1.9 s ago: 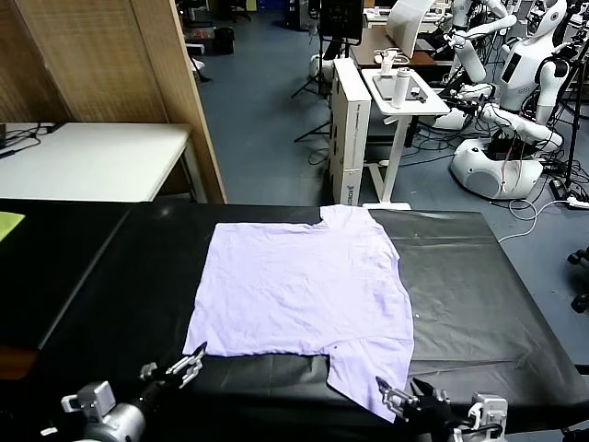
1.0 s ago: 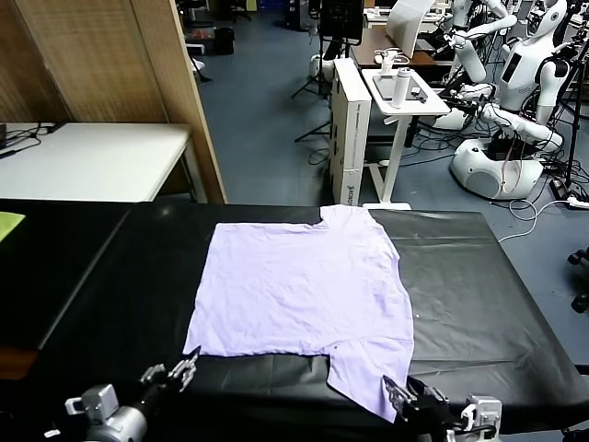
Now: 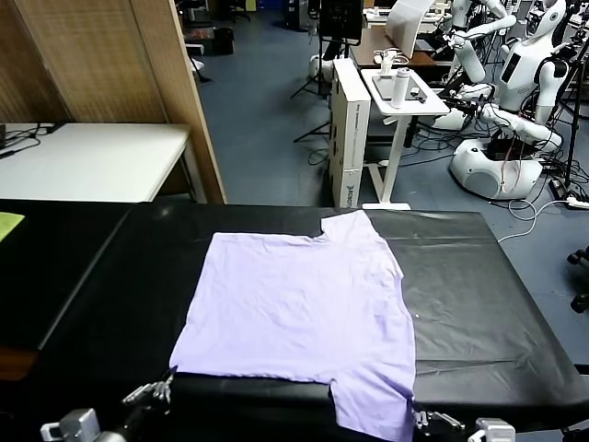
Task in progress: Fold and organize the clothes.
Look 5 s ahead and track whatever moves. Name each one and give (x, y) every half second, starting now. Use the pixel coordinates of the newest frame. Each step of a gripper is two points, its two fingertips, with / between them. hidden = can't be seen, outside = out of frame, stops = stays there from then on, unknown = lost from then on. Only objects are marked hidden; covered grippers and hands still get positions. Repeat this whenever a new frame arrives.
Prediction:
lavender T-shirt: (303, 315) (304, 298) (304, 284) (302, 281) (301, 278) (301, 278) (301, 278) (299, 284) (296, 303) (292, 322) (290, 324)
robot's left gripper: (178, 368)/(181, 367) (183, 334)/(187, 333) (191, 298)/(194, 298) (192, 289)/(196, 288) (189, 289)/(196, 287) (174, 302)/(206, 297) (174, 318)/(207, 313) (188, 316)/(191, 315) (176, 343)/(179, 343) (156, 368)/(169, 366) (133, 355)/(175, 349)
robot's right gripper: (401, 370)/(397, 370) (402, 318)/(399, 318) (391, 287)/(388, 287) (385, 284)/(382, 283) (393, 288)/(374, 287) (417, 316)/(382, 319) (401, 328)/(383, 330) (398, 341)/(395, 341) (403, 376)/(400, 377) (421, 379)/(385, 385) (422, 328)/(383, 334)

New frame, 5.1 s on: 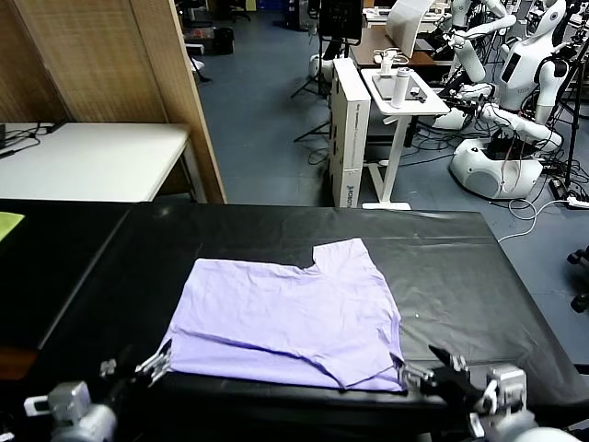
lavender T-shirt: (290, 324) (290, 324) (290, 324) (290, 324) (290, 324) (290, 324) (290, 318) (287, 322) (287, 332) (289, 341) (288, 342)
robot's left gripper: (136, 344)/(177, 338) (164, 280)/(198, 276) (185, 259)/(216, 256) (185, 257)/(214, 253) (188, 259)/(210, 256) (202, 258)/(206, 258) (197, 252)/(200, 251) (188, 256)/(192, 255) (184, 286)/(188, 286) (177, 321)/(181, 321) (154, 337)/(186, 332)
robot's right gripper: (423, 311)/(385, 317) (404, 257)/(372, 261) (392, 253)/(361, 256) (379, 248)/(350, 251) (372, 250)/(352, 252) (364, 248)/(361, 249) (368, 238)/(365, 239) (385, 261)/(382, 262) (389, 305)/(386, 306) (385, 337)/(382, 338) (404, 320)/(371, 328)

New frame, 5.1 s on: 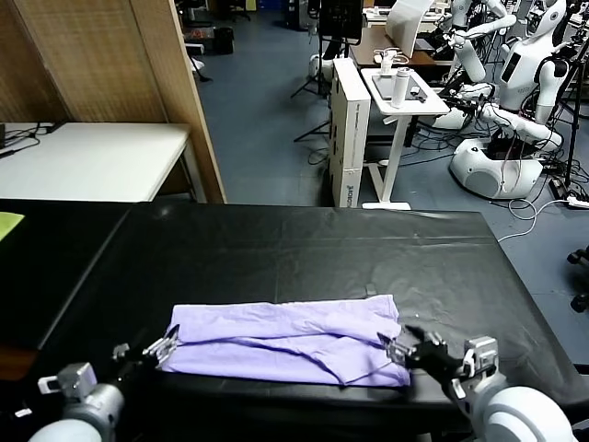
lavender T-shirt: (287, 342) (287, 342) (287, 339) (287, 332) (286, 328) (286, 328) (286, 328) (286, 328) (286, 328) (249, 323) (221, 318)
robot's left gripper: (148, 332)/(184, 326) (161, 300)/(194, 294) (174, 307)/(193, 303) (185, 297)/(188, 297) (163, 287)/(193, 281) (167, 308)/(195, 303) (165, 315)/(192, 310) (177, 322)/(203, 315) (189, 322)/(204, 318) (169, 315)/(173, 315) (98, 286)/(103, 286)
robot's right gripper: (410, 310)/(374, 316) (402, 290)/(368, 293) (386, 298)/(368, 299) (383, 290)/(379, 289) (405, 274)/(373, 276) (428, 294)/(394, 296) (430, 299)/(396, 300) (429, 297)/(395, 299) (427, 298)/(393, 300) (427, 297)/(393, 298) (423, 302)/(389, 303)

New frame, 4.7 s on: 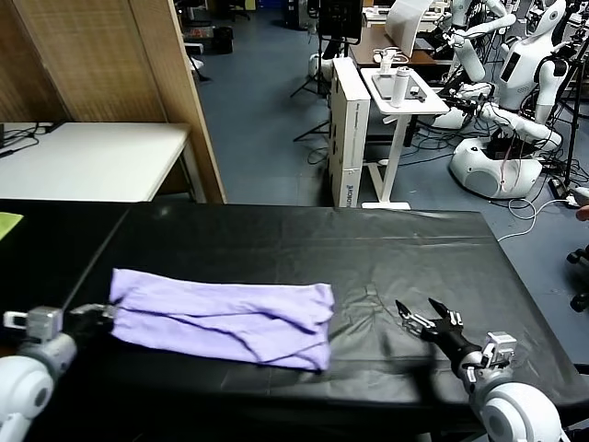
lavender T-shirt: (225, 319) (218, 318) (230, 318) (239, 319) stops
robot's left gripper: (131, 300)/(136, 300) (126, 294)/(131, 295) (222, 302)/(226, 301) (262, 303)/(266, 303) (274, 308)/(278, 308) (260, 310)/(287, 311) (213, 301)/(246, 301) (203, 310)/(237, 309) (202, 313)/(235, 312) (198, 311)/(232, 310) (192, 296)/(224, 293)
robot's right gripper: (424, 298)/(390, 300) (427, 306)/(392, 307) (433, 315)/(397, 315) (433, 316)/(398, 315) (429, 316)/(394, 315) (408, 308)/(374, 313) (339, 299)/(308, 311) (298, 277)/(267, 290) (285, 294)/(278, 297) (311, 301)/(288, 309) (336, 287)/(305, 296)

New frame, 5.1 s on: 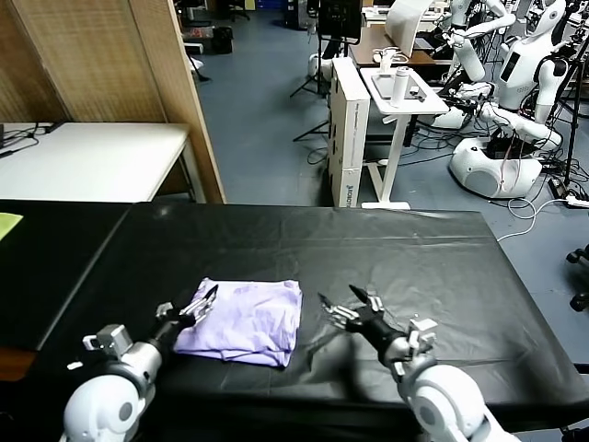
lavender T-shirt: (241, 321) (241, 321) (222, 317) (174, 307) (126, 297) (173, 301) (217, 316) (225, 320) (225, 320) (276, 307) (291, 302)
robot's left gripper: (191, 293)/(222, 289) (188, 305)/(214, 297) (196, 310)/(213, 302) (183, 297)/(187, 296) (92, 268)/(99, 268) (177, 278)/(182, 278) (266, 303)/(277, 302) (226, 289)/(262, 290) (214, 290)/(250, 290) (209, 291)/(244, 290) (205, 291)/(240, 289)
robot's right gripper: (345, 286)/(313, 294) (384, 288)/(350, 292) (388, 291)/(354, 294) (389, 295)/(356, 297) (381, 296)/(348, 298) (382, 304)/(349, 306) (375, 307)/(343, 309) (311, 311)/(281, 312) (279, 322)/(258, 323) (309, 304)/(307, 304) (357, 274)/(331, 283)

